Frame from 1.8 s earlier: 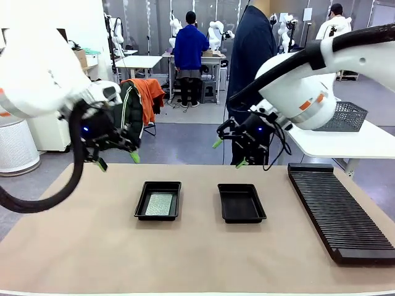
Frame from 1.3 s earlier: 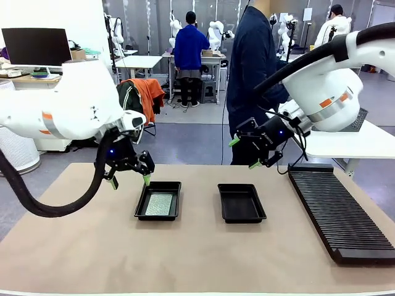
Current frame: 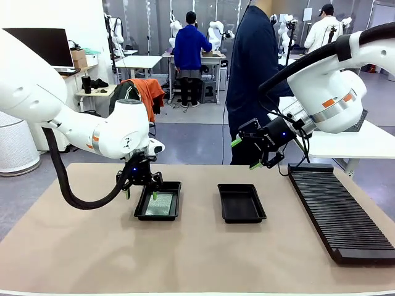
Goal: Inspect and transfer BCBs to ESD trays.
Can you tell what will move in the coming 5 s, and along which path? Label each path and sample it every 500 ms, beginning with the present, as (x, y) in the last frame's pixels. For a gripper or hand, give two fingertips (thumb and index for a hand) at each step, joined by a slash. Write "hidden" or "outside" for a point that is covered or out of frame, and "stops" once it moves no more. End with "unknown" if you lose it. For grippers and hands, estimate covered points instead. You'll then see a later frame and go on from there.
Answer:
robot's left gripper: (154, 199)/(129, 197) (155, 202)/(131, 200) (155, 202)/(131, 200) (155, 201)/(135, 200) (151, 200)/(135, 200) (147, 201)/(138, 201) (144, 200)/(141, 200) (143, 200)/(142, 200) (143, 200)/(142, 200) (143, 200)/(142, 200) (144, 196)/(143, 196)

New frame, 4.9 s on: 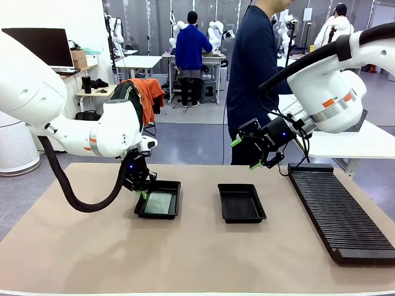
black plastic tray: (157, 199) (151, 190) (131, 184) (93, 183) (62, 192) (61, 200) (61, 203) stops
green circuit board: (158, 203) (153, 194) (132, 187) (93, 187) (62, 197) (60, 205) (61, 208) stops
green circuit board: hidden hidden hidden hidden (338, 183) (336, 196) stops
hand on the left: outside outside (249, 132)/(245, 136) (216, 148)/(212, 150) (209, 147)/(206, 148) (210, 147)/(206, 148) (208, 149)/(204, 150) (208, 156)/(205, 158) (222, 159)/(219, 161) (236, 161)/(233, 163) (254, 149)/(251, 151)
hand on the right: outside outside (285, 105)/(288, 107) outside (338, 173)/(342, 177) (336, 185)/(341, 190) (331, 172)/(339, 179) (295, 146)/(299, 148) outside outside outside
robot's left gripper: (144, 197)/(143, 197) (141, 192)/(140, 192) (121, 183)/(120, 183) (72, 183)/(71, 183) (47, 193)/(46, 193) (48, 200)/(47, 200) (48, 203)/(47, 203) (49, 202)/(46, 203) (53, 201)/(42, 203) (57, 197)/(33, 200) (53, 181)/(26, 184)

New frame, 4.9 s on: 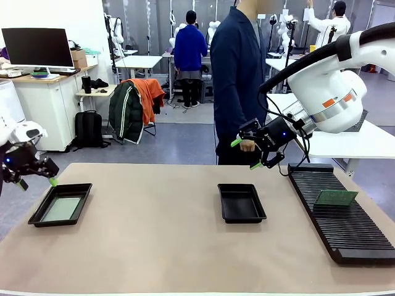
hand on the left: (254, 149)/(251, 151) outside outside outside outside (330, 112)/(333, 116) (337, 113)/(339, 117) (334, 102)/(337, 106) (329, 88)/(333, 93) (325, 75)/(329, 79) (314, 83)/(317, 87)
robot's left gripper: (54, 185)/(28, 188) (54, 173)/(27, 175) stops
robot's right gripper: (250, 167)/(233, 146) (250, 167)/(233, 146) (250, 167)/(233, 146) (250, 167)/(233, 146) (258, 161)/(239, 141) (333, 120)/(314, 110) (377, 87)/(388, 88) (391, 80)/outside (388, 77)/outside (386, 78)/outside (381, 87)/outside

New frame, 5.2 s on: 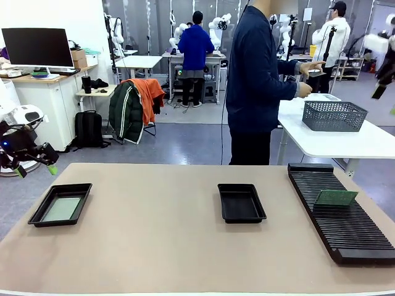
green circuit board: (317, 74) (315, 81) (315, 83) (315, 82) (315, 81) (316, 82) (319, 81) (323, 79) (326, 77) (321, 75) (316, 72)
hand on the left: (309, 87)/(312, 90) (308, 79)/(310, 82) (314, 81)/(317, 84) (317, 80)/(320, 84) (317, 80)/(321, 83) (318, 80)/(321, 84) (320, 80)/(323, 84) (321, 80)/(325, 82) (322, 78)/(326, 80) (317, 76)/(321, 78) (313, 73)/(316, 76)
hand on the right: (315, 73)/(325, 63) (315, 78)/(322, 73) (310, 79)/(315, 79) (308, 79)/(313, 79) (308, 78)/(313, 79) (308, 78)/(313, 79) outside outside (316, 79)/(322, 76) (312, 77)/(318, 73) (308, 74)/(314, 69)
robot's right gripper: (373, 103)/(392, 117) (356, 145)/(373, 163) (345, 168)/(358, 189) (338, 182)/(349, 202) (336, 186)/(346, 206) (335, 187)/(345, 206) (337, 189)/(344, 204) (337, 192)/(342, 201) (338, 195)/(340, 200) stops

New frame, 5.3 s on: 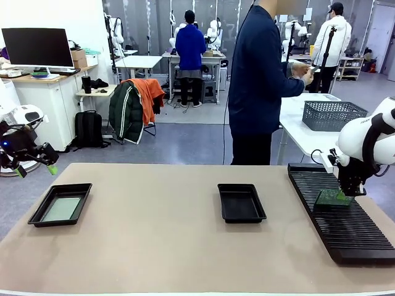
green circuit board: (336, 197) (336, 197) (343, 186) (370, 143) (385, 111) (382, 110) (379, 110) (360, 120) (315, 145) (271, 171) (250, 184)
green circuit board: (313, 70) (308, 81) (300, 99) (304, 102) hidden hidden hidden hidden hidden hidden hidden
hand on the left: (310, 72)/(313, 75) (300, 76)/(307, 85) (296, 93)/(298, 100) (295, 96)/(297, 101) (290, 97)/(291, 102) (280, 119)/(279, 123) (269, 141)/(266, 143) (264, 154)/(260, 156) (268, 155)/(263, 157) (271, 155)/(267, 158) (270, 151)/(265, 154)
hand on the right: (306, 73)/(312, 67) (305, 79)/(312, 77) (307, 100)/(312, 101) (306, 99)/(312, 99) (305, 91)/(310, 92) outside outside outside outside outside outside
robot's right gripper: (340, 197)/(340, 198) (340, 197)/(340, 198) (343, 188)/(343, 189) (378, 139)/(378, 139) outside outside outside (365, 122)/(365, 123) (306, 152)/(305, 152) (268, 174)/(268, 173) (249, 183)/(249, 183)

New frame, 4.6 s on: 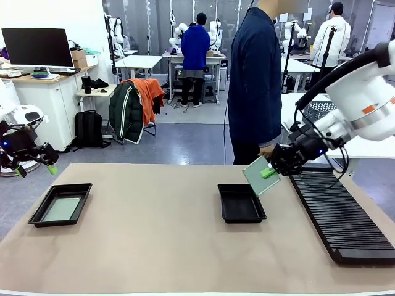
green circuit board: (262, 176) (247, 186) (240, 193) (237, 197) (235, 197) (235, 197) (236, 199) (238, 200) (238, 201) (239, 203) (239, 205)
hand on the left: (272, 155)/(267, 158) (269, 150)/(264, 153) (267, 147)/(262, 149) (265, 145)/(260, 147) stops
robot's right gripper: (264, 176)/(264, 176) (247, 185)/(246, 185) (240, 197)/(240, 196) (238, 198)/(238, 197) (236, 197)/(236, 197) (236, 197)/(236, 197) (236, 198)/(236, 197) (241, 200)/(237, 197) (244, 199)/(236, 194) (254, 195)/(240, 188) (271, 190)/(249, 184)

